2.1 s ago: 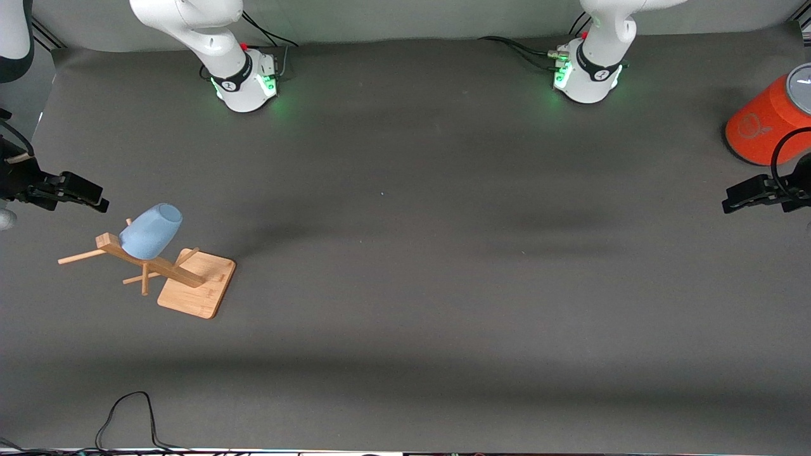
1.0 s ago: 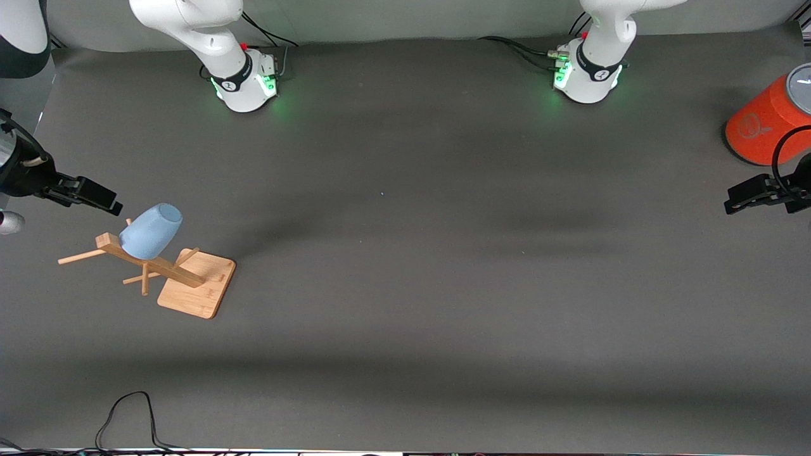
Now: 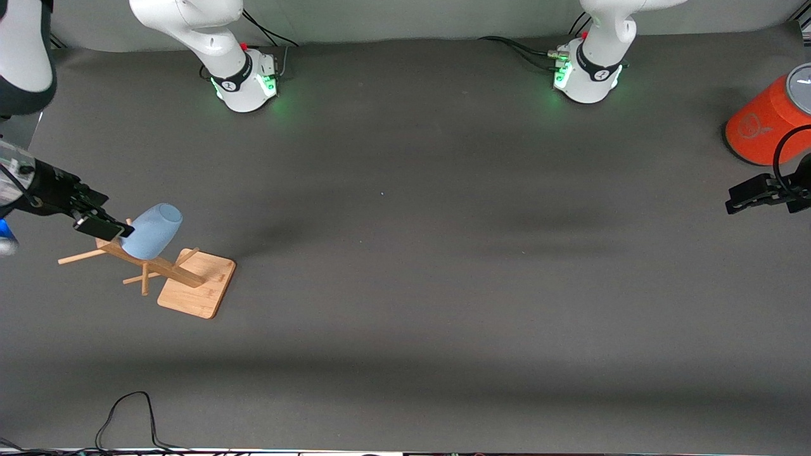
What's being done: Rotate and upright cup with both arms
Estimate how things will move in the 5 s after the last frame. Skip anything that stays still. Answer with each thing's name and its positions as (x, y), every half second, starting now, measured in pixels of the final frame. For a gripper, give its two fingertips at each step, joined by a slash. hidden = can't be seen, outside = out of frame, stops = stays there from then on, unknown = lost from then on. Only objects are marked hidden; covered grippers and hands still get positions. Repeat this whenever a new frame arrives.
light blue cup: (151, 231) (151, 231) (151, 230) (151, 229) (151, 228) (149, 216) (178, 203) (230, 189) (326, 171) (398, 175) (424, 198)
robot's left gripper: (730, 209)/(788, 207) (728, 209)/(784, 208) (728, 209)/(784, 208) (728, 209)/(785, 208) (728, 209)/(785, 207) (728, 209)/(784, 207) (730, 209)/(786, 207) (734, 207)/(790, 204) (754, 207)/(809, 203) (751, 214)/(805, 209) (735, 223)/(785, 219)
robot's right gripper: (106, 203)/(130, 232) (132, 214)/(155, 242) (141, 220)/(163, 247) (144, 223)/(164, 246) (141, 219)/(163, 241) (136, 210)/(158, 232) (158, 197)/(181, 219) (219, 180)/(242, 204) (317, 160)/(337, 187) (390, 164)/(404, 191) (417, 191)/(425, 217)

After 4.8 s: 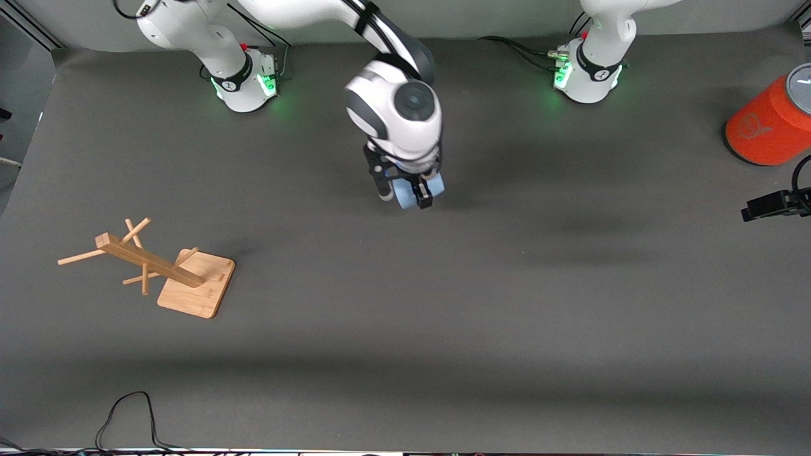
light blue cup: (417, 186) (432, 211) (437, 216) (444, 230) (451, 245) (452, 248) hidden hidden hidden hidden hidden
robot's left gripper: (746, 216)/(799, 211) (715, 237)/(762, 232) (656, 248)/(700, 241) (625, 249)/(664, 242) (527, 268)/(559, 246) (465, 279)/(487, 251) (443, 270)/(464, 242) (452, 253)/(465, 234) (450, 232)/(452, 231) (429, 208)/(431, 207) (433, 193)/(435, 192)
robot's right gripper: (409, 177)/(420, 203) (424, 201)/(431, 226) (429, 204)/(435, 230) (417, 206)/(424, 239) (321, 199)/(340, 237) (189, 189)/(224, 219) (78, 195)/(122, 208) (48, 200)/(93, 204) (50, 205)/(97, 207) stops

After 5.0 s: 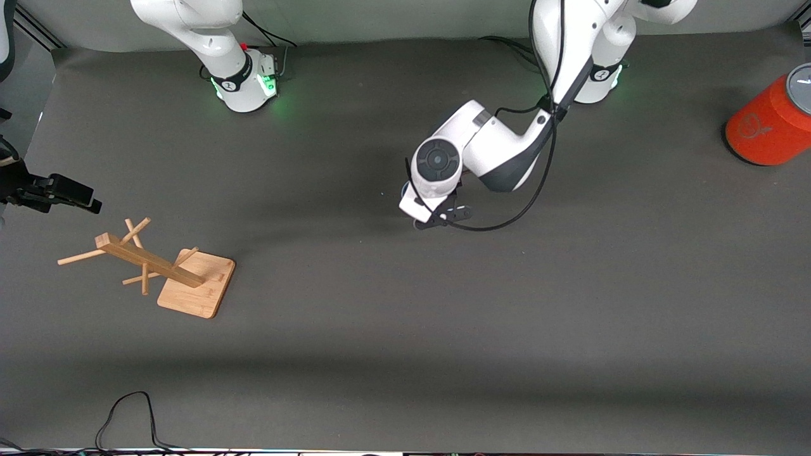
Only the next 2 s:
robot's left gripper: (432, 193)/(435, 193) (435, 194)/(438, 193) (426, 193)/(450, 188) (467, 225)/(505, 210) (599, 264)/(642, 250)

